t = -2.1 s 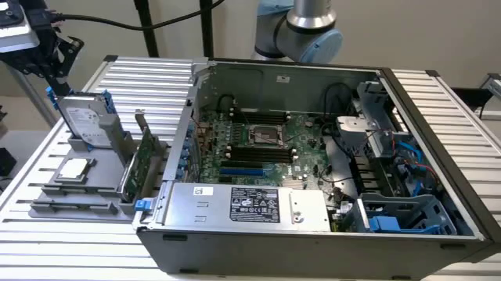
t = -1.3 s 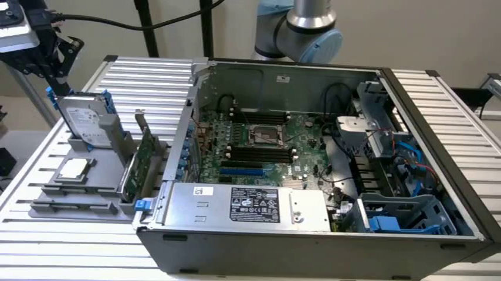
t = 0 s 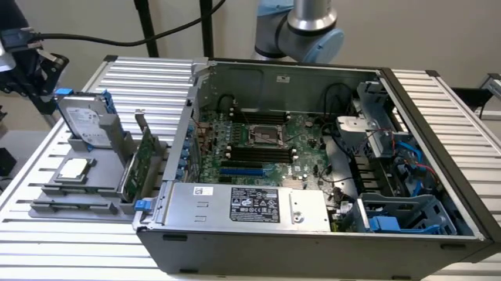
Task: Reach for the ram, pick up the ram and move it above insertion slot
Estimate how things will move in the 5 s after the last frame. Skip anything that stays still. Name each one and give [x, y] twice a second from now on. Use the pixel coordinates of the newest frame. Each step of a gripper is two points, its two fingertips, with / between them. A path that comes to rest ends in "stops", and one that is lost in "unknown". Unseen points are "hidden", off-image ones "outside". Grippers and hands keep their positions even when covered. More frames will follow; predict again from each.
black gripper: [53, 111]/[46, 114] [46, 123]/[38, 127] [40, 133]/[32, 137] stops

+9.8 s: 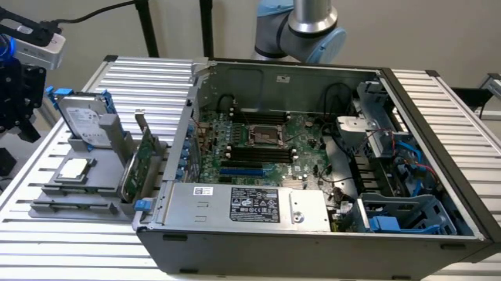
black gripper: [40, 137]/[33, 142] [40, 138]/[33, 143] [41, 138]/[34, 143] [42, 139]/[36, 144] [44, 140]/[37, 144] [46, 139]/[38, 148] [49, 138]/[38, 153] [51, 142]/[41, 157] [54, 147]/[44, 162] [56, 152]/[47, 167] [59, 156]/[49, 172]

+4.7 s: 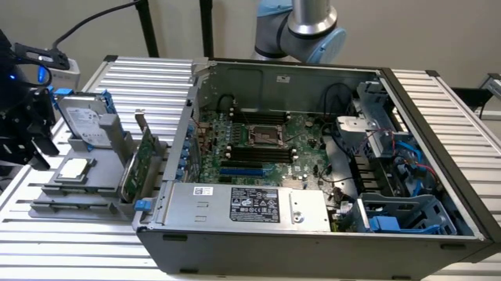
black gripper: [57, 154]/[48, 169] [60, 158]/[50, 174] [62, 163]/[53, 179] [63, 169]/[55, 184] [65, 174]/[57, 190] [67, 179]/[59, 194] [70, 183]/[63, 197] [73, 185]/[66, 200] [77, 187]/[70, 202] [80, 189]/[73, 204] [82, 191]/[76, 206]

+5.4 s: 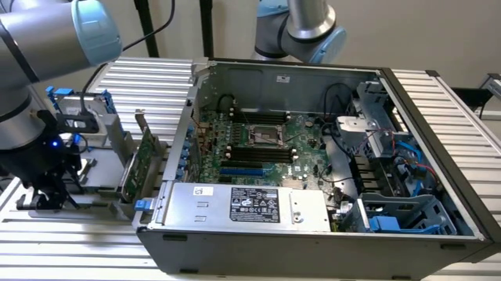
green RAM stick: [72, 206] [72, 206] [72, 206] [72, 206] [72, 206] [71, 204] [68, 200] [63, 194] [58, 187] [60, 180] [66, 172]
black gripper: [83, 193]/[78, 208] [85, 195]/[79, 210] [86, 197]/[80, 212] [85, 202]/[81, 210] [85, 205]/[82, 208] [84, 203]/[82, 207] [81, 198]/[78, 202] [75, 192]/[73, 196] [71, 185]/[69, 189] [73, 178]/[71, 182] [79, 170]/[76, 174]

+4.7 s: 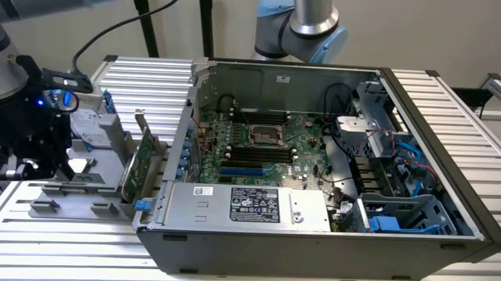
green RAM stick: [61, 177] [70, 168] [79, 159] [87, 149] [99, 140] [111, 133] [126, 131] [143, 131] [160, 130] [177, 128] [193, 127]
black gripper: [74, 176]/[71, 180] [82, 167]/[80, 171] [91, 158]/[88, 162] [101, 148]/[98, 152] [111, 138]/[109, 142] [124, 132]/[122, 136] [139, 130]/[136, 133] [154, 130]/[153, 133] [170, 128]/[169, 132] [186, 126]/[184, 130] [201, 124]/[200, 128]

